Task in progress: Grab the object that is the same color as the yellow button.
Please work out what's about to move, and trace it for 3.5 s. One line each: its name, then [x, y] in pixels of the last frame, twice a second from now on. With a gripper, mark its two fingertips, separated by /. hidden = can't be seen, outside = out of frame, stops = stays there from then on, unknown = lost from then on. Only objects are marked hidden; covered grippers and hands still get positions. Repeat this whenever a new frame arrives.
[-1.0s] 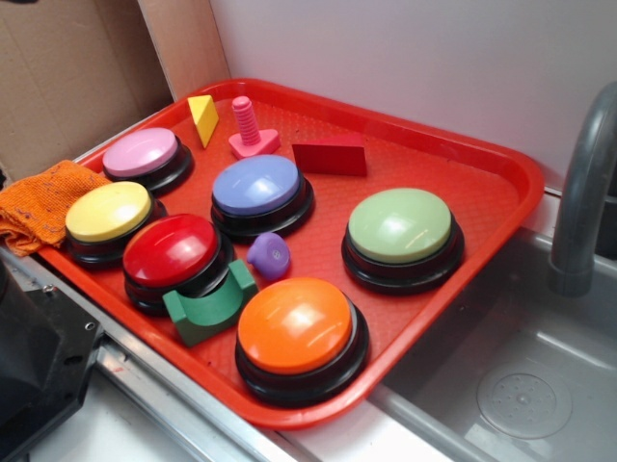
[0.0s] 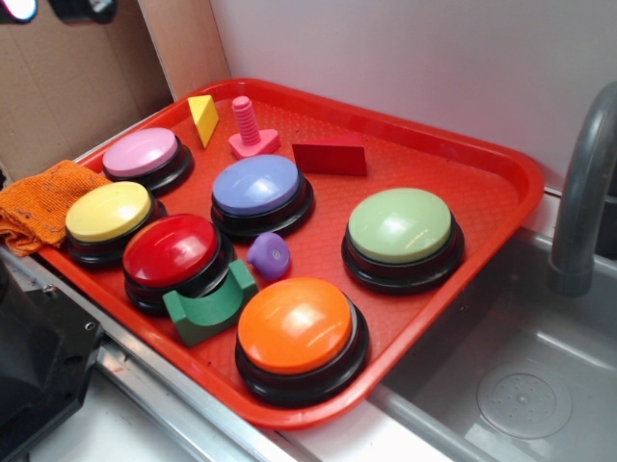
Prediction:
yellow triangular block: [203, 118] [203, 118] [203, 118] [203, 118] [204, 119] [199, 95] [188, 53] [179, 19]
robot's right gripper: [29, 24]/[94, 24] [72, 49]/[137, 37] [121, 92]/[179, 80] [172, 107]/[227, 99] [192, 121]/[239, 113] [201, 123]/[232, 118] [190, 85]/[222, 80] [186, 9]/[220, 4]

